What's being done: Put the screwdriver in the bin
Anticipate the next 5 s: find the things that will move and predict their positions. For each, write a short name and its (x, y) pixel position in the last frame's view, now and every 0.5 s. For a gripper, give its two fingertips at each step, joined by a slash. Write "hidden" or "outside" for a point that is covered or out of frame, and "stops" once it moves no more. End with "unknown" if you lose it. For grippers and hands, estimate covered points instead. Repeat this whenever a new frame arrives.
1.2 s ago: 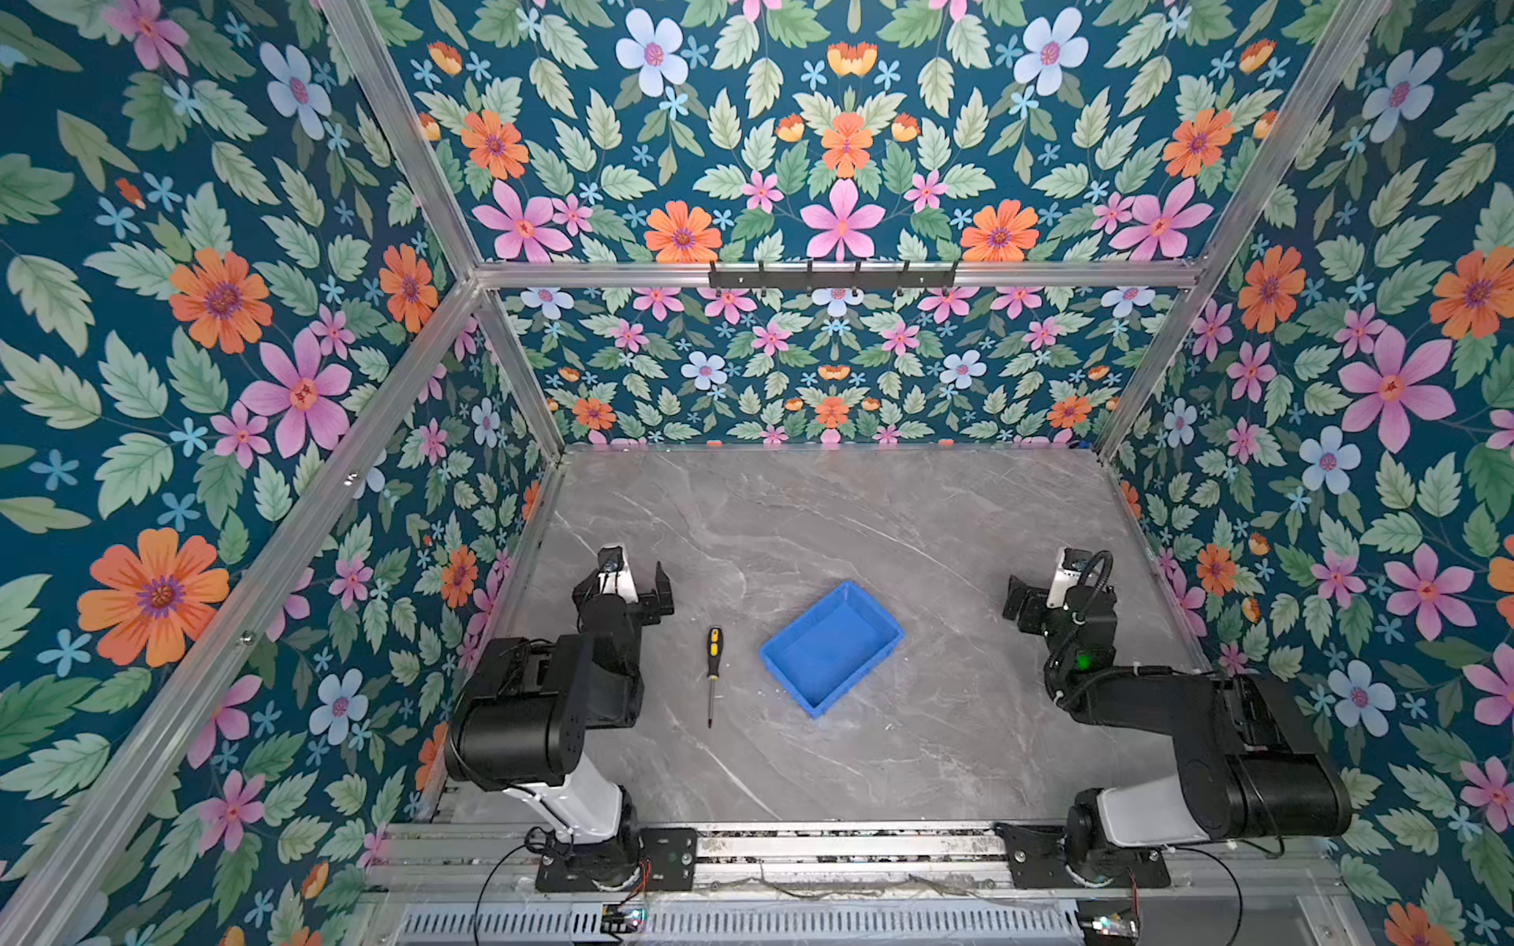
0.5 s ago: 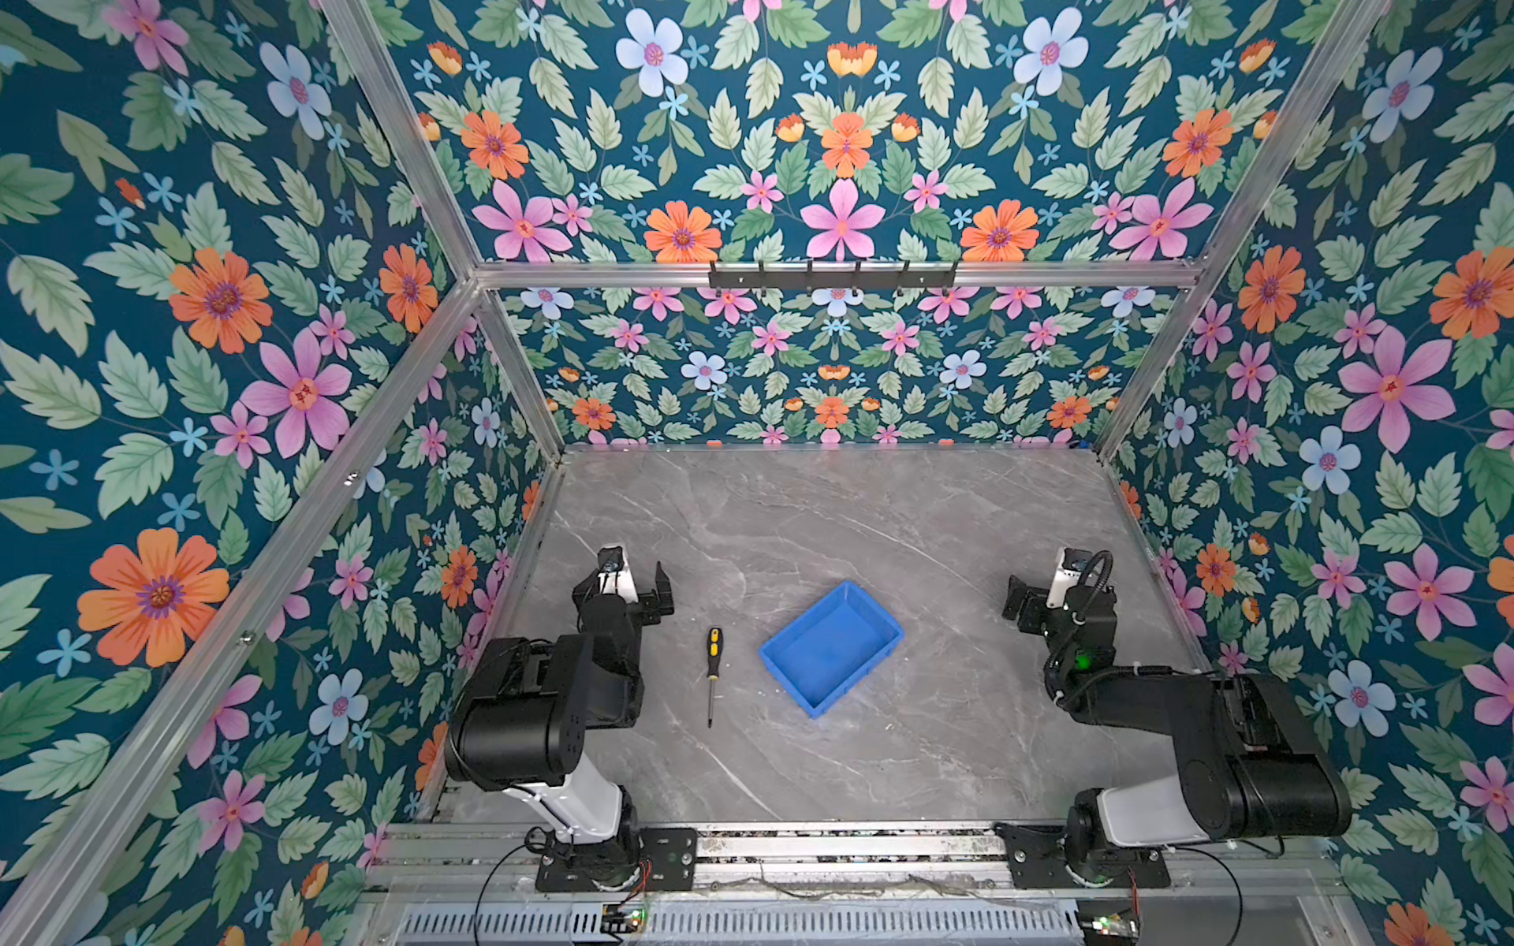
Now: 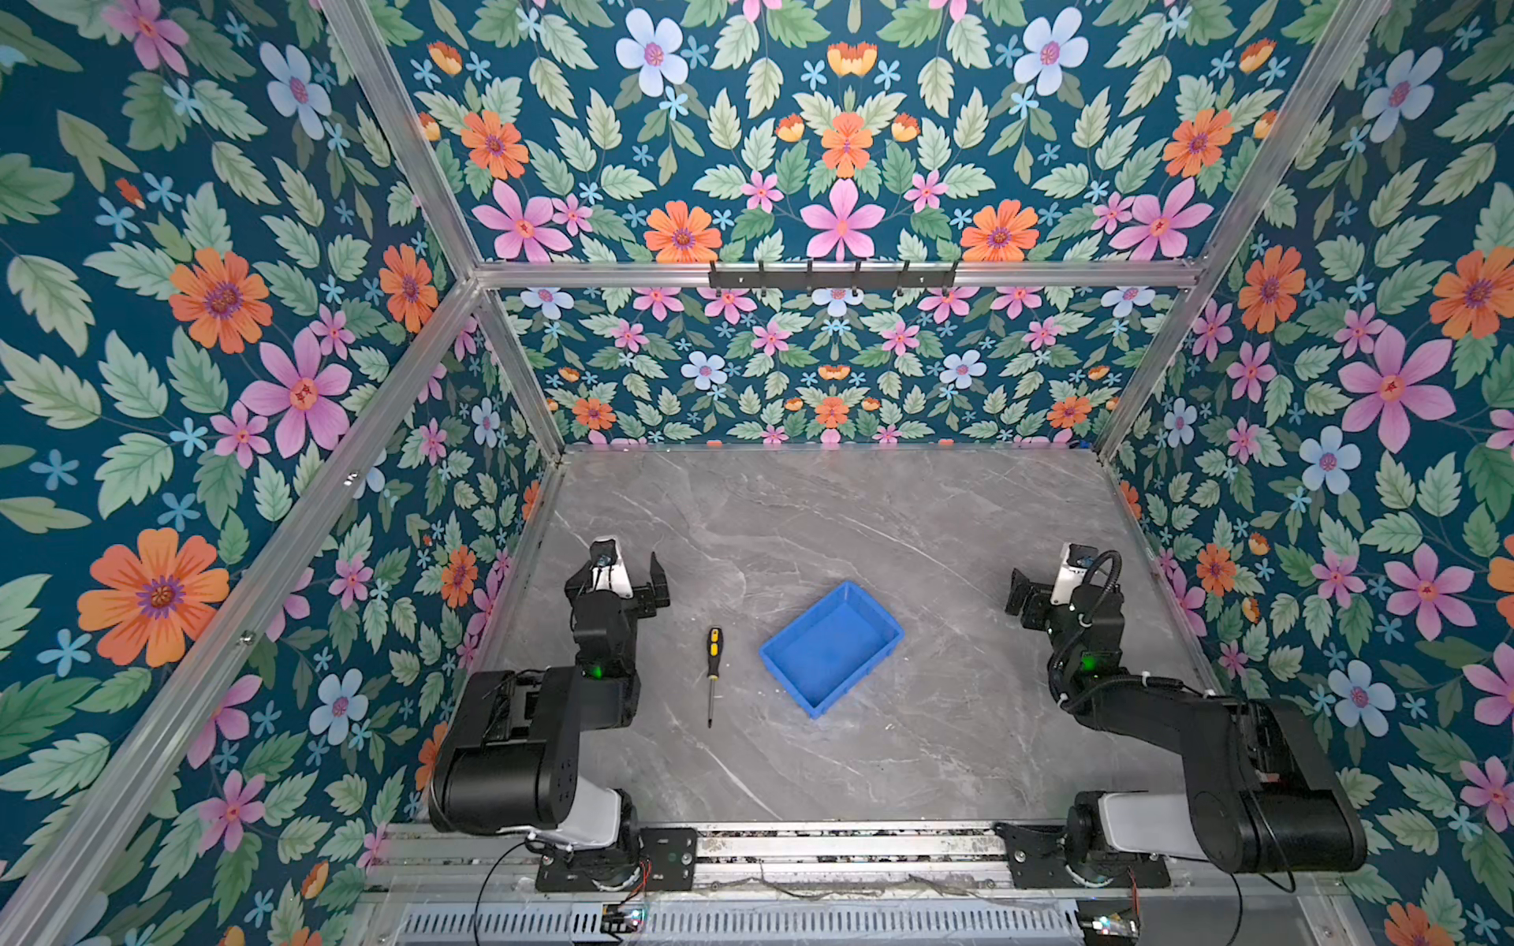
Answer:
black and yellow screwdriver: (712, 665) (712, 665) (712, 665) (712, 665) (712, 665) (713, 660) (717, 643) (767, 580) (822, 608) (829, 641) (830, 648)
left gripper: (584, 558)/(653, 551) (601, 546)/(669, 539) (646, 583)/(712, 578) (686, 634)/(745, 636) (696, 648)/(733, 650) (706, 644)/(725, 646) (710, 627)/(729, 629) (766, 566)/(782, 571) (826, 593)/(842, 602) (834, 624)/(850, 636) (828, 619)/(857, 639)
right gripper: (1015, 568)/(1079, 582) (984, 551)/(1050, 558) (904, 610)/(955, 587) (868, 672)/(913, 629) (871, 674)/(916, 631) (875, 673)/(920, 630) (882, 669)/(927, 627) (917, 661)/(964, 623) (934, 672)/(978, 633) (936, 682)/(978, 642) (933, 685)/(976, 645)

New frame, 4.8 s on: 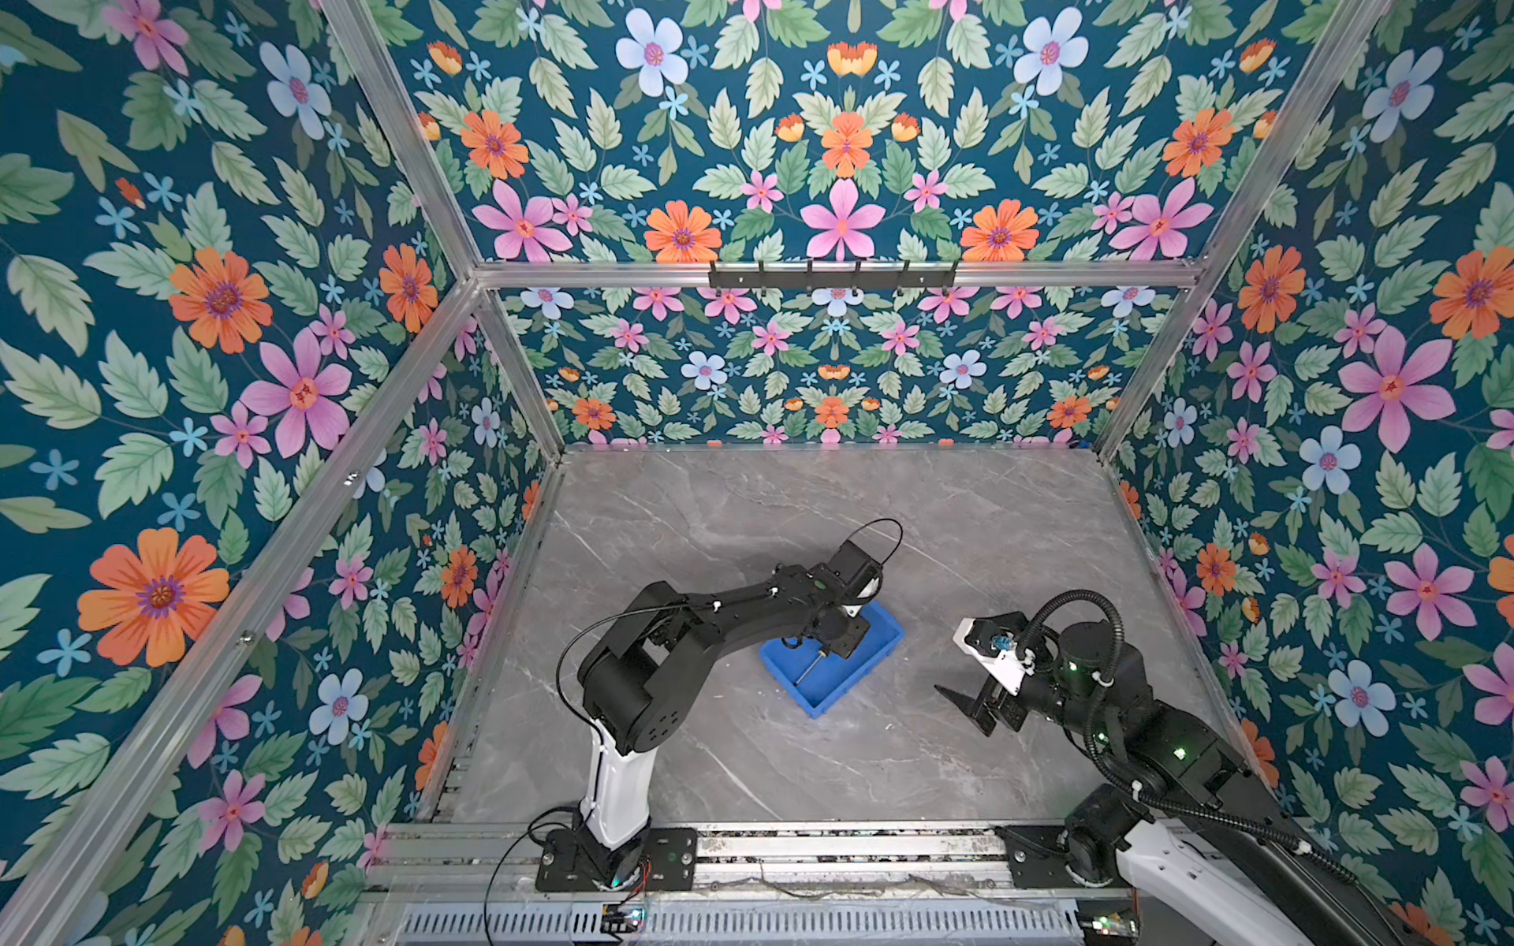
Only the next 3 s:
left gripper: (835, 629)/(852, 641) (821, 608)/(863, 636) (814, 546)/(871, 570) (686, 546)/(750, 553) (599, 588)/(668, 584) (589, 580)/(657, 570) (589, 570)/(657, 565)
right gripper: (934, 686)/(977, 646) (932, 683)/(975, 643) (930, 631)/(979, 605) (970, 579)/(1034, 577) (1012, 595)/(1076, 606) (1003, 579)/(1069, 590) (1000, 574)/(1067, 584)

